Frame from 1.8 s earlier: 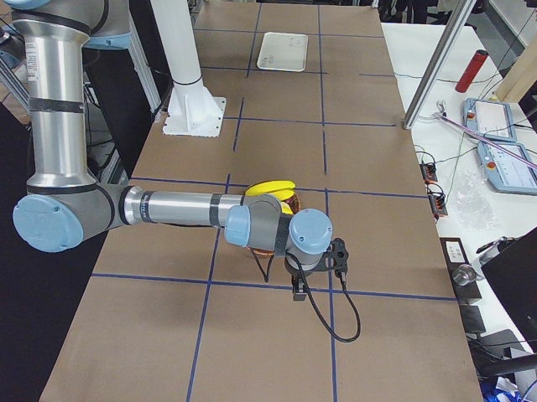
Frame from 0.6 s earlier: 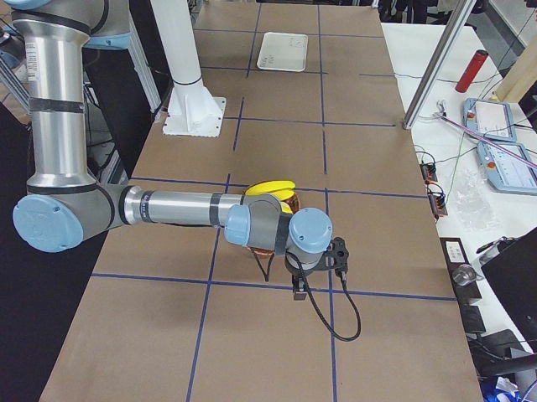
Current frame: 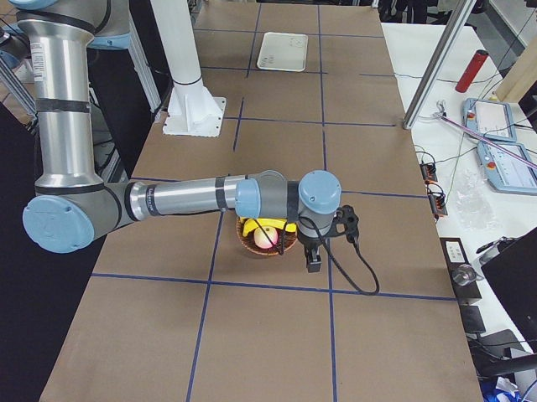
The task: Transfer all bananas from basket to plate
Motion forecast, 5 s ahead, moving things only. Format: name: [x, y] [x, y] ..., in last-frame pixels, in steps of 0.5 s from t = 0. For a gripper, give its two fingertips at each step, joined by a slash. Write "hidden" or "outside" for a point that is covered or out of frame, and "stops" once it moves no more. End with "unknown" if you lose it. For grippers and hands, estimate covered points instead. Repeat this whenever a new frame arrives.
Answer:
curved yellow banana: [265, 210] [265, 210] [265, 210] [265, 210] [265, 210] [265, 210] [264, 206] [262, 200] [260, 193] [278, 165] [299, 132]
robot's right gripper: [305, 235]/[310, 265] [308, 199]/[310, 224] [298, 188]/[296, 209] [284, 192]/[281, 212] [279, 196]/[277, 215] [277, 200]/[276, 217] [273, 202]/[273, 217] [273, 205]/[272, 214] [269, 192]/[269, 201] [286, 150]/[287, 159] [322, 112]/[323, 122]

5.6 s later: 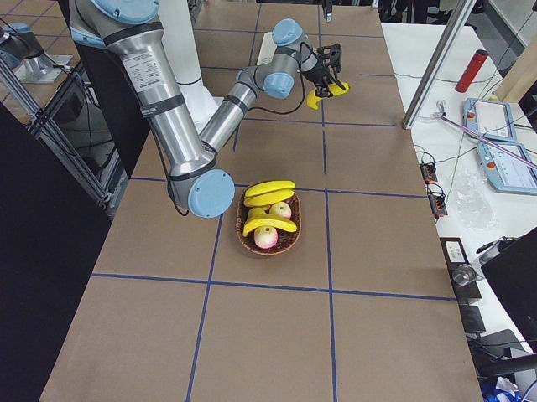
curved yellow banana: [326, 93] [326, 85] [326, 77] [325, 70] [323, 66] [322, 62] [322, 58] [326, 54] [330, 50] [330, 45] [322, 35]
robot's left gripper: [325, 19]/[328, 22] [323, 39]/[334, 38] [312, 56]/[328, 53] [299, 69]/[318, 68] [300, 69]/[320, 68] [302, 70]/[322, 68] [302, 72]/[322, 71] [311, 72]/[321, 70] [315, 68]/[326, 67] [320, 59]/[329, 58] [314, 44]/[321, 44]
robot's right gripper: [331, 87]/[331, 97] [326, 75]/[325, 85] [327, 68]/[327, 78] [327, 62]/[327, 71] [322, 57]/[323, 67] [321, 54]/[321, 63] [321, 51]/[322, 61] [321, 50]/[321, 60] [317, 42]/[318, 63] [309, 35]/[312, 57] [308, 49]/[312, 70]

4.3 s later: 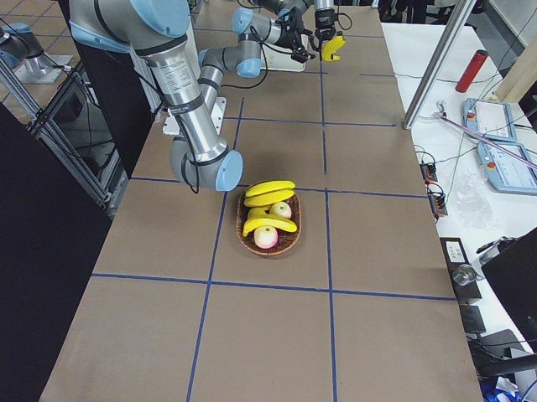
curved yellow banana: [332, 48] [324, 38] [316, 29] [306, 30] [297, 32] [290, 35] [285, 39] stops
robot's left gripper: [321, 62]/[331, 61] [314, 49]/[322, 49] [312, 36]/[317, 36] [304, 27]/[306, 29] [298, 27]/[300, 31] [293, 33]/[294, 38] [290, 33]/[290, 40] [287, 32]/[287, 40] [292, 27]/[294, 36] stops
robot's right gripper: [312, 36]/[314, 57] [307, 43]/[310, 64] [308, 65]/[314, 83] [307, 85]/[313, 101] [305, 93]/[310, 109] [304, 94]/[309, 110] [305, 93]/[310, 110] [304, 107]/[310, 123] [293, 145]/[298, 162] [284, 167]/[288, 184] [276, 173]/[280, 188]

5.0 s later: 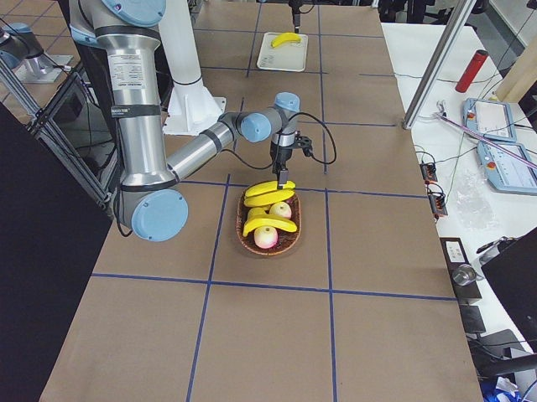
long yellow banana: [270, 187] [270, 187] [271, 185] [275, 178] [290, 143] [311, 107] [335, 72] [332, 60] [326, 53] [323, 50] [323, 48]
robot's left gripper: [294, 25]/[296, 33] [294, 25]/[296, 33] [294, 25]/[296, 33] [294, 24]/[296, 32] [295, 26]/[298, 34] [294, 34]/[301, 40] [292, 46]/[306, 48] [297, 52]/[316, 51] [302, 60]/[323, 57] [304, 63]/[325, 59] [297, 68]/[319, 64]
robot's right gripper: [275, 174]/[279, 189] [271, 180]/[276, 192] [273, 185]/[275, 191] [273, 179]/[276, 185] [287, 148]/[289, 154] [311, 100]/[311, 108] [333, 71]/[333, 80] [331, 58]/[331, 67] [322, 51]/[322, 59] stops

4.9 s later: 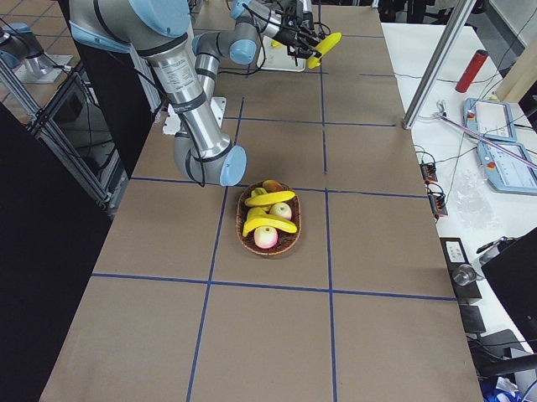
long yellow banana: [323, 49] [324, 48] [324, 47] [325, 46] [332, 43] [324, 45] [311, 48] [301, 45] [293, 42] [291, 40] [289, 41]
robot's left gripper: [298, 67]/[320, 63] [294, 70]/[316, 66] [300, 71]/[313, 69] [303, 71]/[312, 69] [313, 66]/[322, 64] [310, 65]/[318, 64] [306, 60]/[312, 61] [300, 55]/[304, 56] [295, 44]/[297, 47] [298, 38]/[298, 42] [298, 35]/[298, 40]
robot's right gripper: [320, 48]/[320, 56] [320, 47]/[321, 55] [320, 46]/[320, 55] [317, 41]/[317, 60] [305, 37]/[306, 58] [289, 51]/[290, 72] [288, 77]/[289, 94] [288, 88]/[289, 104] [289, 94]/[289, 110] [290, 97]/[290, 113] [290, 98]/[290, 114]

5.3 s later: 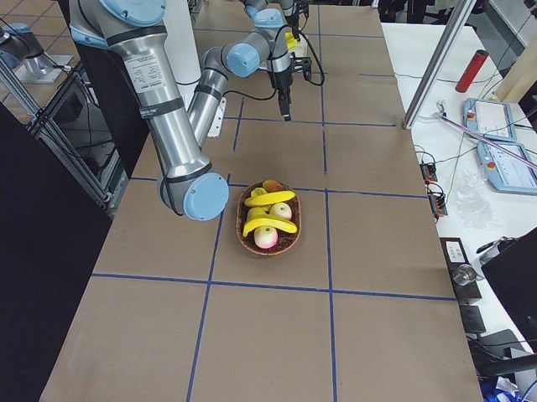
straighter yellow banana: [270, 199] [270, 199] [270, 199] [270, 199] [270, 199] [272, 190] [274, 180] [277, 170] [307, 125] [327, 89] [319, 76]
robot's left gripper: [298, 33]/[298, 41] [297, 32]/[297, 42] [293, 26]/[292, 37] [292, 23]/[292, 34] [292, 23]/[291, 34] [292, 23]/[291, 34] [292, 23]/[291, 34] [292, 24]/[291, 34] [291, 32]/[293, 40] [291, 43]/[301, 46] [289, 55]/[307, 52]
robot's right gripper: [288, 105]/[288, 121] [283, 134]/[285, 149] [283, 159]/[287, 176] [285, 180]/[288, 199] [279, 185]/[282, 204] [275, 188]/[279, 205] [275, 190]/[277, 199] [282, 165]/[284, 174] [315, 116]/[317, 126] [332, 82]/[332, 92] [323, 66]/[321, 76]

